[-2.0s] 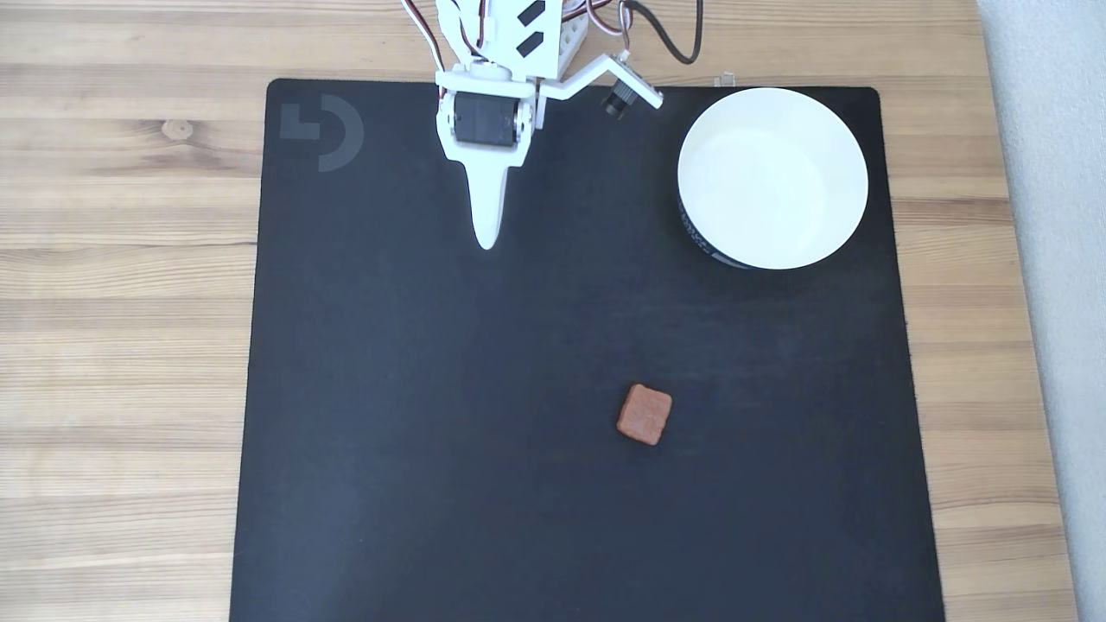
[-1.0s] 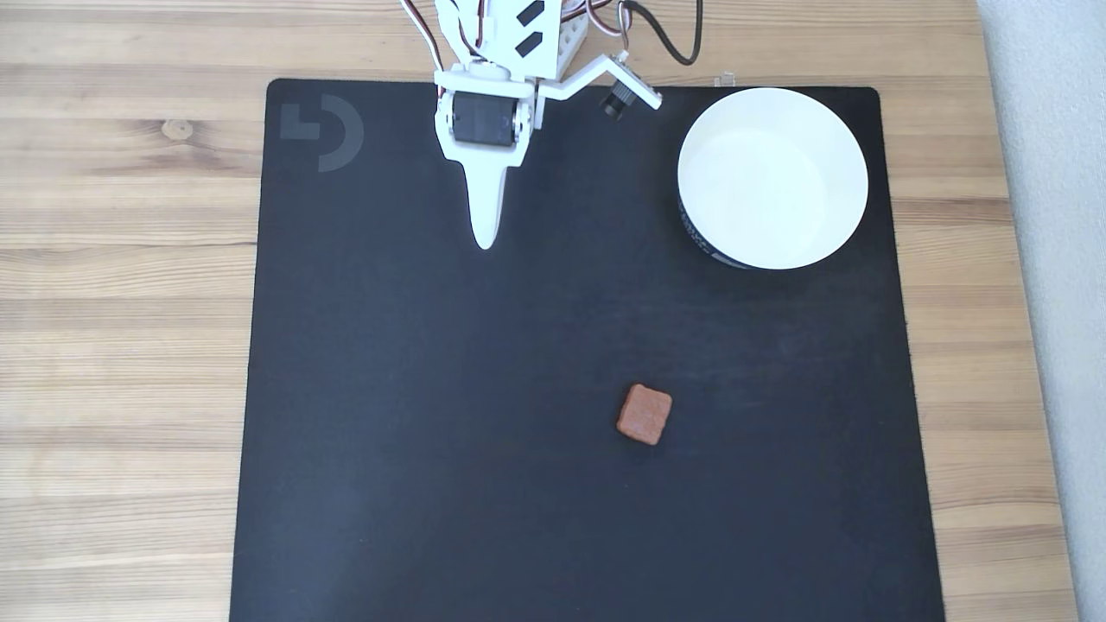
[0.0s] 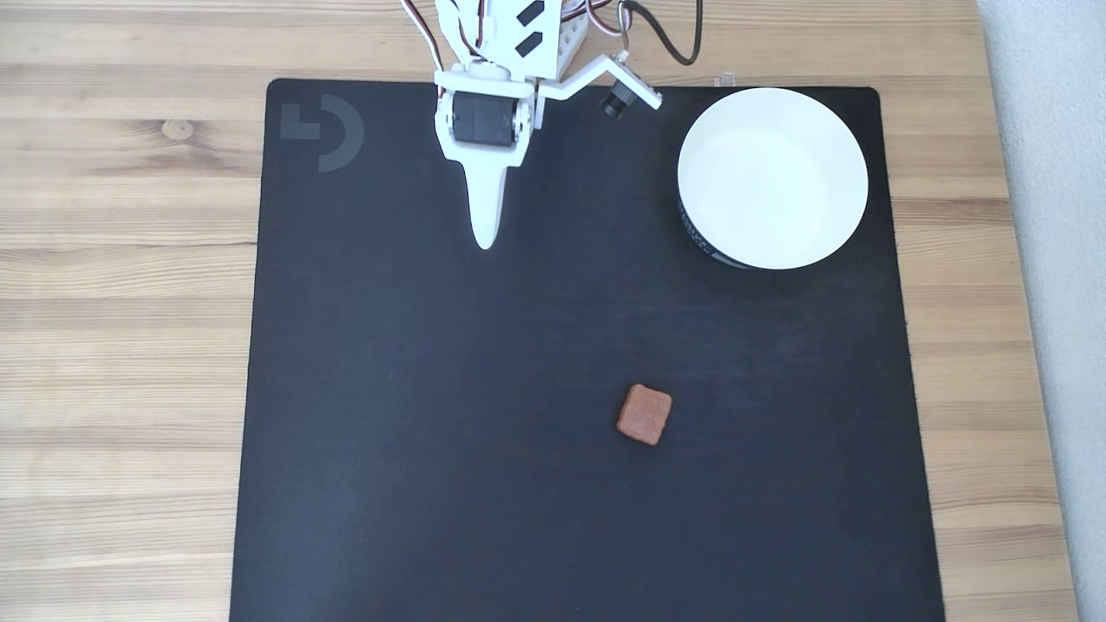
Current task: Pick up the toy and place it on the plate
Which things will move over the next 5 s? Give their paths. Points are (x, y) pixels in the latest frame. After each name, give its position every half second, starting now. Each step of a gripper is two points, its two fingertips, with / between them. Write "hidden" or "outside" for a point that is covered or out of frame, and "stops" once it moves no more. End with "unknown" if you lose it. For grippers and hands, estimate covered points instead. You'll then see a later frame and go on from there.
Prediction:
gripper: (484, 246)/(484, 246) (484, 246)/(484, 246) (483, 246)/(483, 246) (480, 237)/(480, 237) (515, 278)/(515, 278) (637, 386)/(637, 386) (674, 434)/(674, 435) (664, 417)/(664, 417) (649, 415)/(649, 415) (650, 417)/(650, 417) (650, 415)/(671, 479)

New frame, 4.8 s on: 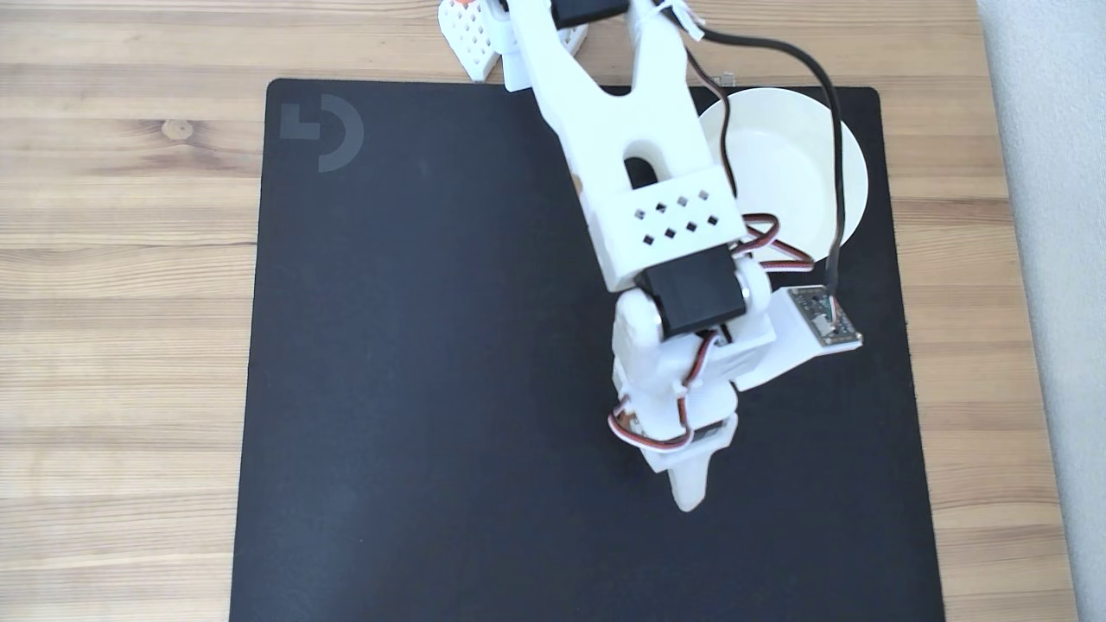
gripper: (654, 425)/(674, 486) (645, 402)/(665, 465) (640, 388)/(659, 450) (635, 384)/(663, 443) (633, 380)/(684, 421) (614, 378)/(665, 417) (590, 385)/(639, 427) (620, 395)/(676, 427) (612, 389)/(665, 420) (599, 399)/(650, 431) (599, 399)/(648, 430)

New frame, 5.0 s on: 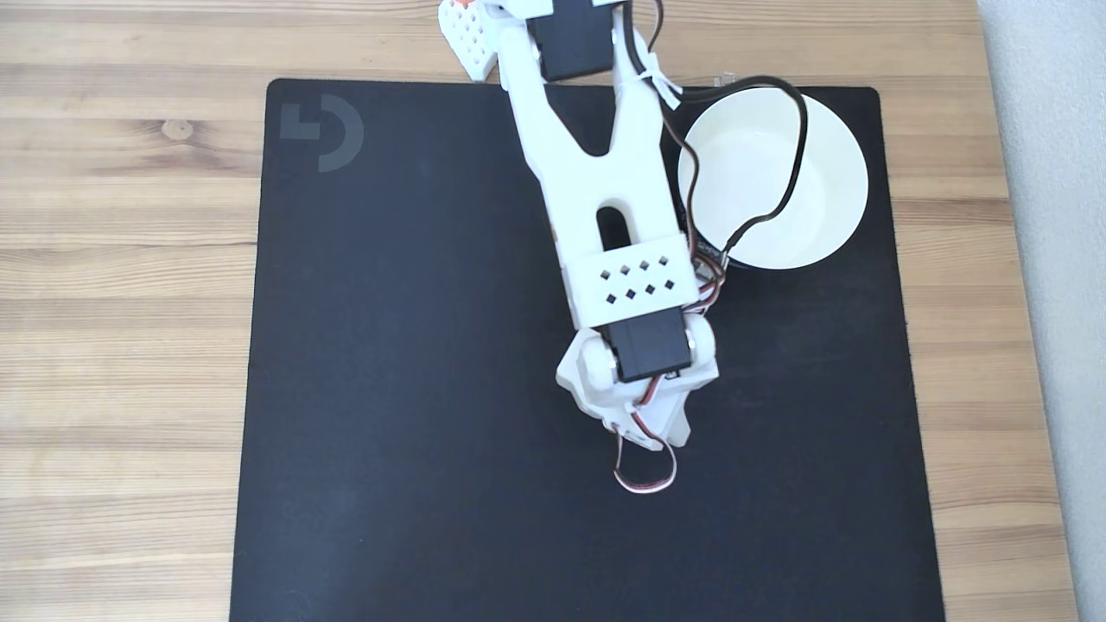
brown square toy: hidden hidden hidden (788, 406) (911, 300) (883, 210) (817, 183) (764, 168) (763, 207) (762, 238) (762, 238)
gripper: (599, 399)/(648, 430) (600, 401)/(613, 411) (619, 417)/(631, 429) (798, 421)/(813, 439) (948, 296)/(965, 309) (858, 199)/(865, 209) (771, 161)/(774, 172) (766, 158)/(770, 178) (768, 167)/(769, 173) (544, 253)/(543, 253) (499, 253)/(498, 253)

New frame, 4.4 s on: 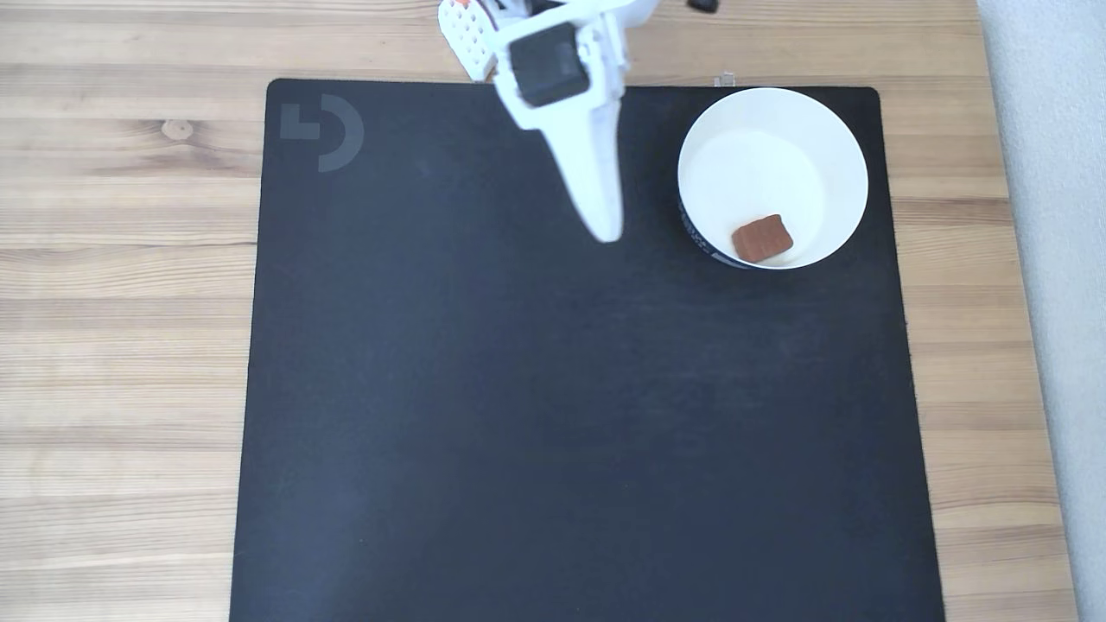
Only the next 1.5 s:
gripper: (598, 238)/(597, 238) (496, 261)/(495, 261) (499, 246)/(499, 246) (499, 246)/(499, 246)

